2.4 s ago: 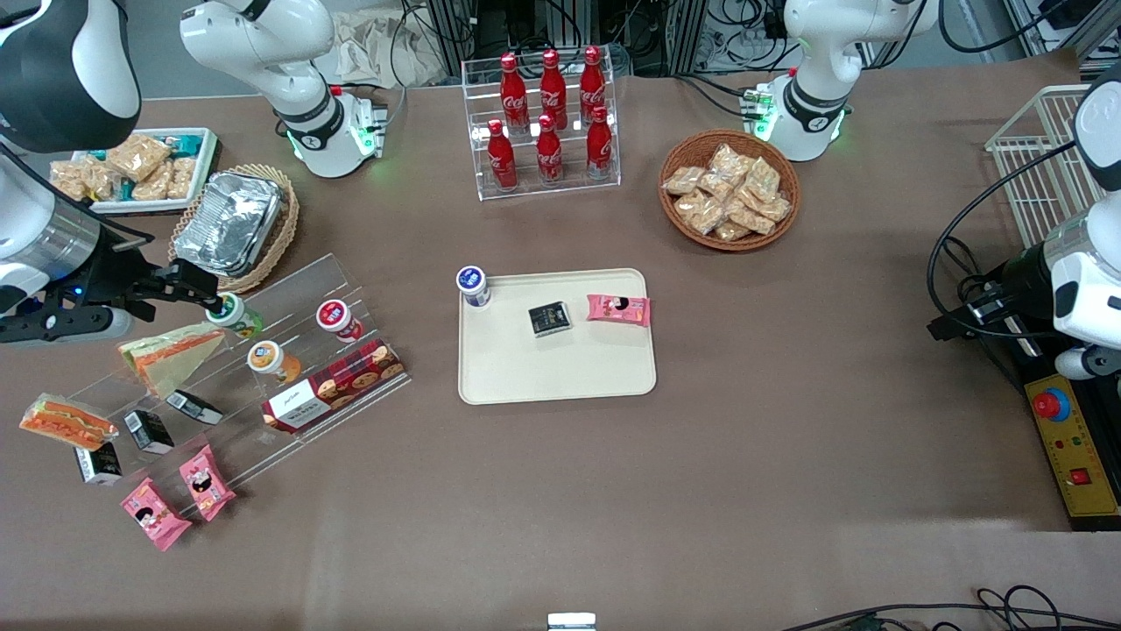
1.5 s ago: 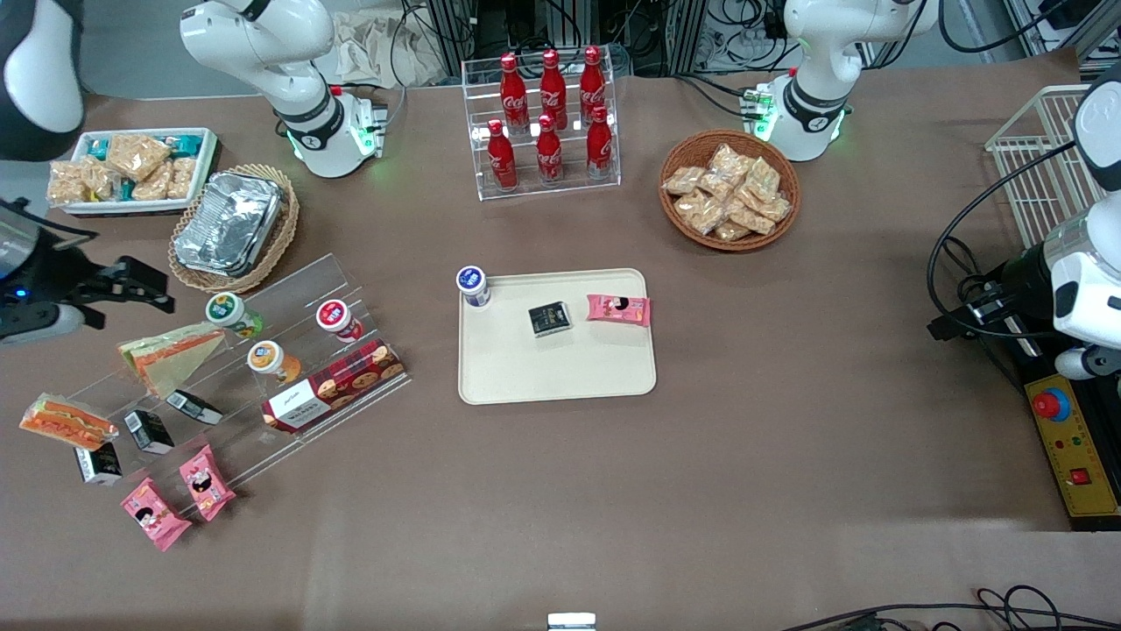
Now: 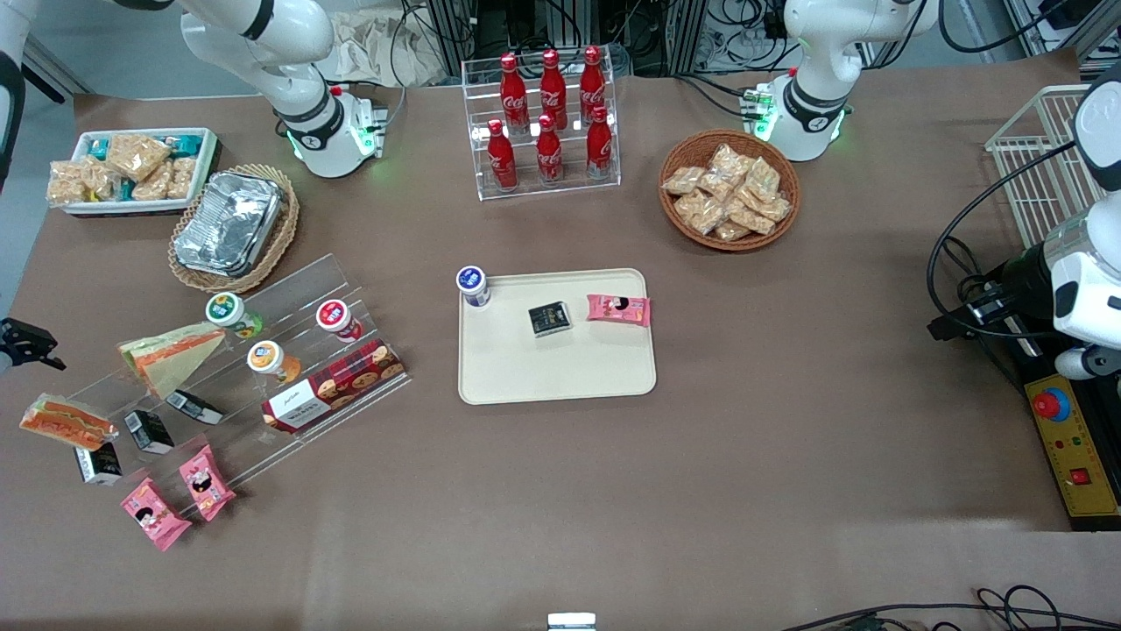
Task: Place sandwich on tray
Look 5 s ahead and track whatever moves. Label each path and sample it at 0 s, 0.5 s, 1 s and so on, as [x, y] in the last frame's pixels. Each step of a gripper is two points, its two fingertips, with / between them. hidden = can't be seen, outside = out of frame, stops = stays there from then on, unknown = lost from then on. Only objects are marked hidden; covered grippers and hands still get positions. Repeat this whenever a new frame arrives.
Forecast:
wrapped triangular sandwich: [68, 422] [68, 422] [68, 422] [68, 422] [68, 422] [68, 424] [70, 426] [72, 428] [85, 421] [182, 421] [305, 421]
gripper: outside/[60, 365] outside/[52, 383] [4, 440]/[54, 393] [24, 444]/[69, 397] [28, 448]/[71, 399] [37, 450]/[78, 404] [54, 441]/[77, 413] [64, 434]/[79, 413] [57, 425]/[67, 412] [179, 428]/[188, 415] [295, 419]/[304, 406]

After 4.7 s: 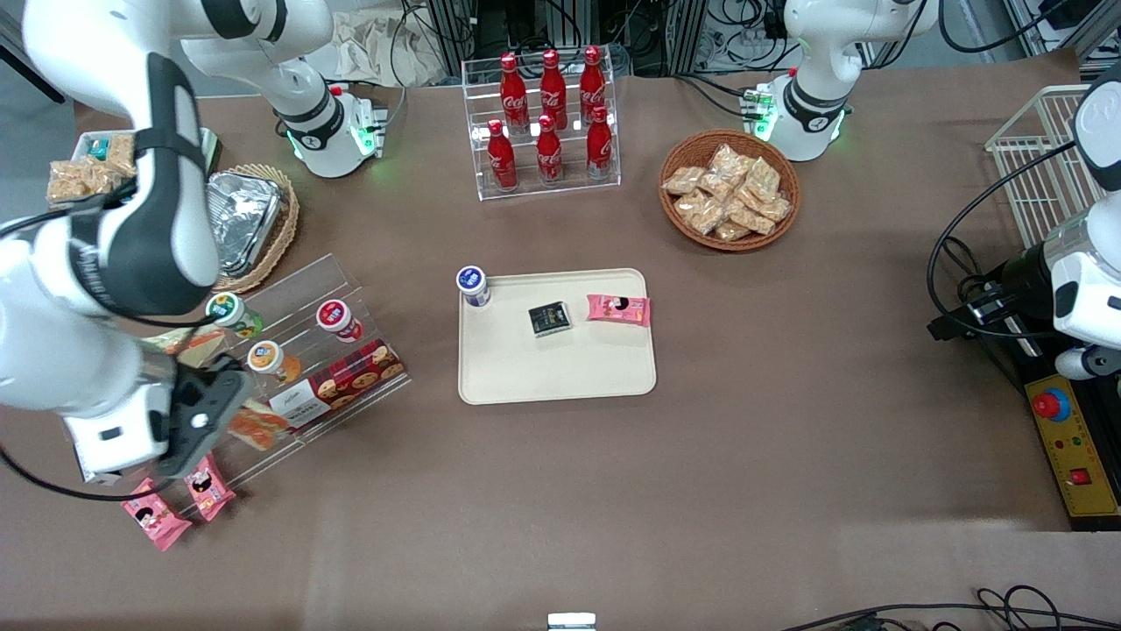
wrapped triangular sandwich: [243, 422] [350, 420] [416, 406] [470, 390] [524, 374] [539, 371] stops
gripper: [236, 423]/[245, 410] [344, 418]/[351, 405] [448, 406]/[454, 394] [531, 379]/[535, 368] [556, 374]/[559, 365] [544, 394]/[553, 365] [529, 389]/[545, 343] [472, 366]/[494, 316] [391, 359]/[421, 306] [319, 313]/[373, 274] [238, 260]/[301, 230]

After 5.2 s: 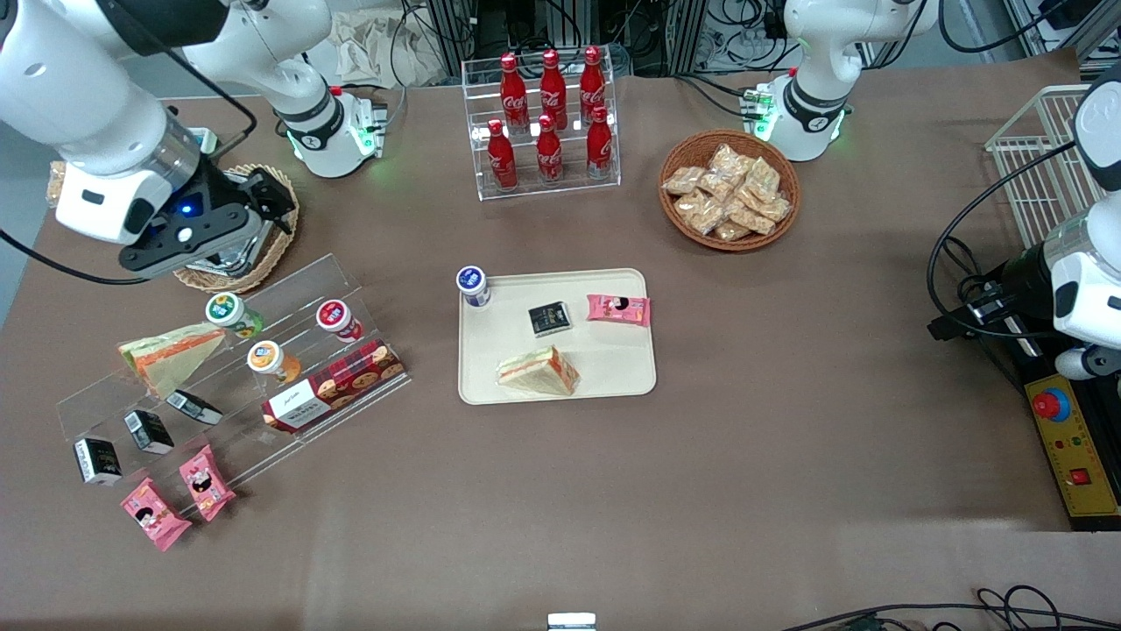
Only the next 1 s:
gripper: [220, 258]/[285, 231] [182, 287]/[250, 269] [166, 285]/[232, 282]

